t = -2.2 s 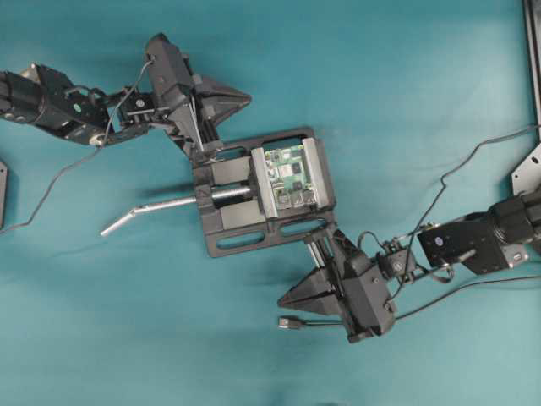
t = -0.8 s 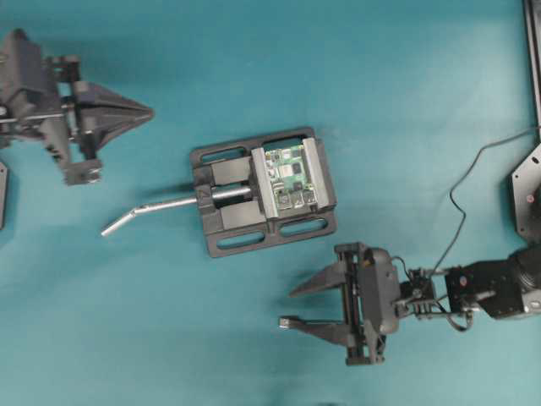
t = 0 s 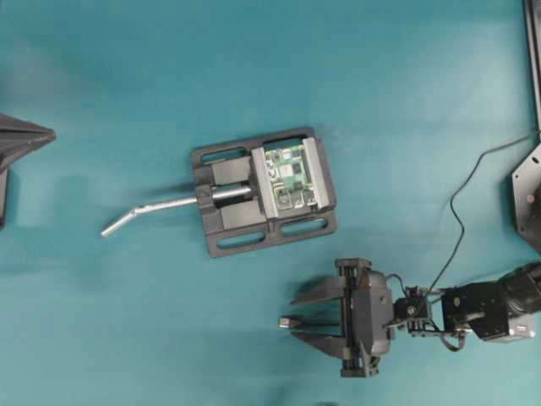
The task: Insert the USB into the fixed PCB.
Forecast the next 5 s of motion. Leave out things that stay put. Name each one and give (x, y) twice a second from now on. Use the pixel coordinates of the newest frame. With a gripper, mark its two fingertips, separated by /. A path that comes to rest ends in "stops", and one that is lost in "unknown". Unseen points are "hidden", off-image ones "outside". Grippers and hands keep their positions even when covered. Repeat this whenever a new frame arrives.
black USB cable plug: (292, 322) (292, 322) (293, 324) (293, 325) (290, 313) (287, 289) (294, 270) (309, 261) (320, 258) (318, 253) (316, 246)
robot's left gripper: (47, 135)/(48, 142) (57, 137)/(58, 144) (57, 138)/(58, 145) (59, 141)/(60, 148) stops
robot's right gripper: (292, 341)/(292, 303) (295, 344)/(296, 307) (297, 334)/(297, 318) (298, 330)/(298, 315) (295, 320)/(296, 306) (287, 296)/(293, 282) (294, 280)/(305, 270) (309, 270)/(322, 265) (318, 268)/(331, 263) (316, 264)/(329, 260) (314, 254)/(327, 251)

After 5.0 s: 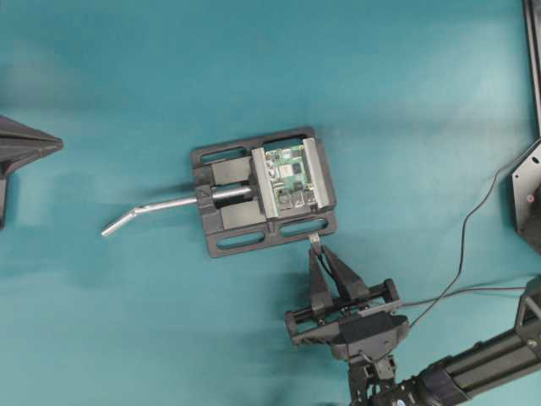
black USB cable plug: (316, 245) (316, 234) (316, 223) (316, 217) (315, 215) (314, 213) stops
robot's right gripper: (314, 254)/(327, 250) (313, 240)/(327, 238) (315, 231)/(329, 229) (314, 224)/(328, 222) (311, 221)/(325, 219) (311, 220)/(325, 218) (310, 220)/(324, 217) (311, 218)/(325, 216) (312, 216)/(326, 214) (309, 214)/(323, 211) (308, 213)/(322, 210)

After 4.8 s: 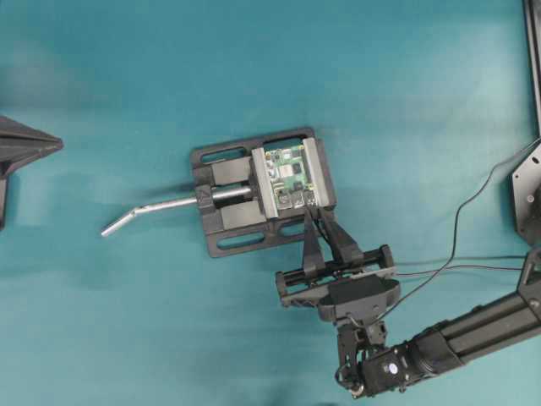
robot's right gripper: (308, 213)/(323, 211) (306, 210)/(320, 208) (305, 210)/(319, 207) (308, 210)/(322, 208) (308, 212)/(323, 209) (307, 213)/(326, 210) (308, 222)/(330, 217) (304, 226)/(334, 220) (309, 229)/(341, 219) (320, 230)/(348, 214) (339, 208)/(361, 184)

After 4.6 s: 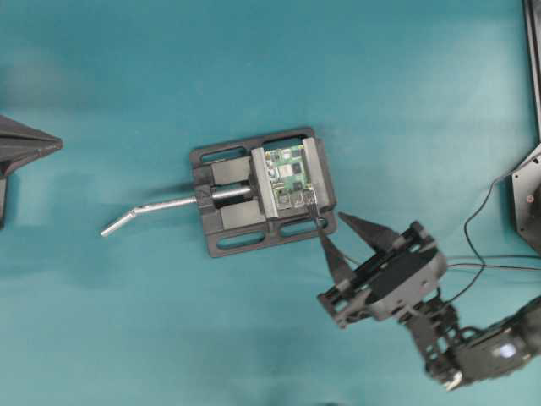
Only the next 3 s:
robot's right gripper: (323, 229)/(350, 211) (339, 202)/(360, 178) (326, 204)/(337, 175) (344, 189)/(353, 160) (387, 189)/(394, 159) (420, 199)/(423, 169) (458, 208)/(454, 178)

